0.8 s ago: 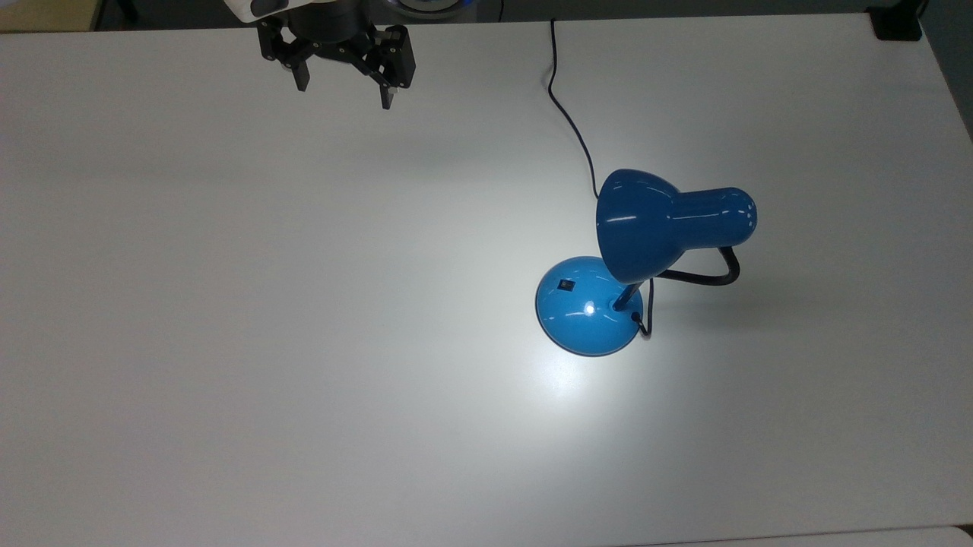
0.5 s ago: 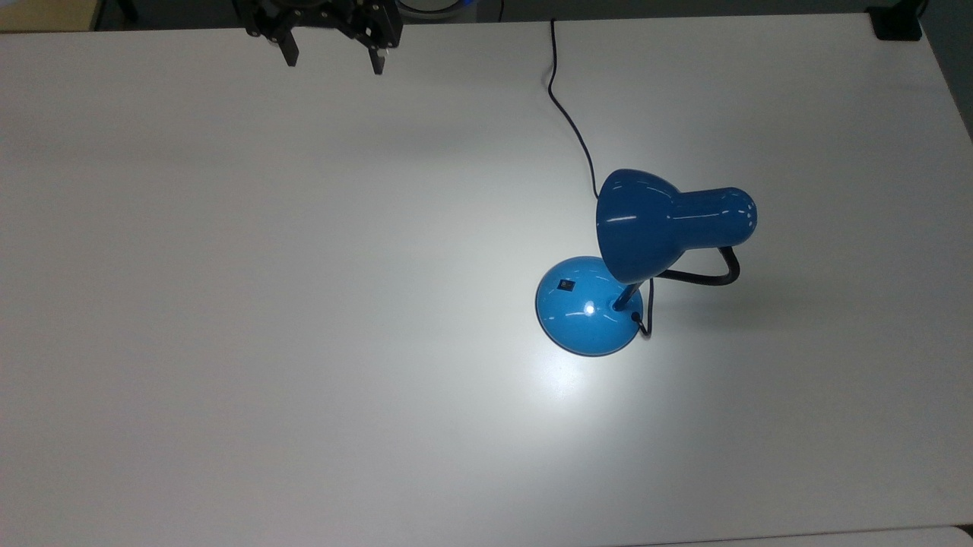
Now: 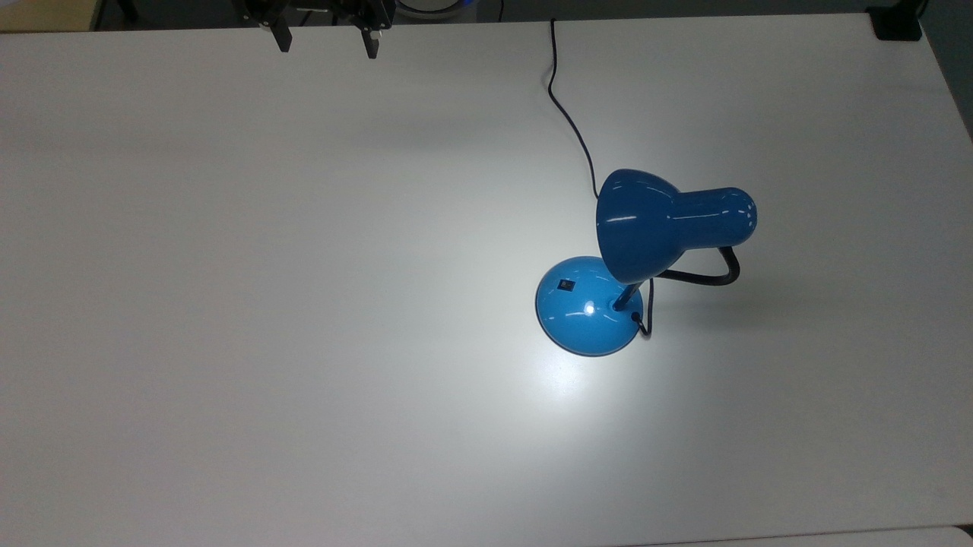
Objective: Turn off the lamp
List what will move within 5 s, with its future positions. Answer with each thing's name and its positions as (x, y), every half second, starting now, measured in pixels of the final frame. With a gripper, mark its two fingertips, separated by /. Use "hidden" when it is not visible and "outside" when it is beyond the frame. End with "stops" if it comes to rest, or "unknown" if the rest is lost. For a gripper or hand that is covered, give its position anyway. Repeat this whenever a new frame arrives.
gripper: (293, 49)/(371, 54) (291, 48)/(368, 54) (313, 78)/(368, 76) (393, 124)/(393, 124) (493, 212)/(493, 211) (549, 256)/(550, 255) (548, 279)/(549, 279) (558, 281)/(559, 281) (557, 286)/(557, 286) (546, 285)/(547, 285) (444, 203)/(448, 201)

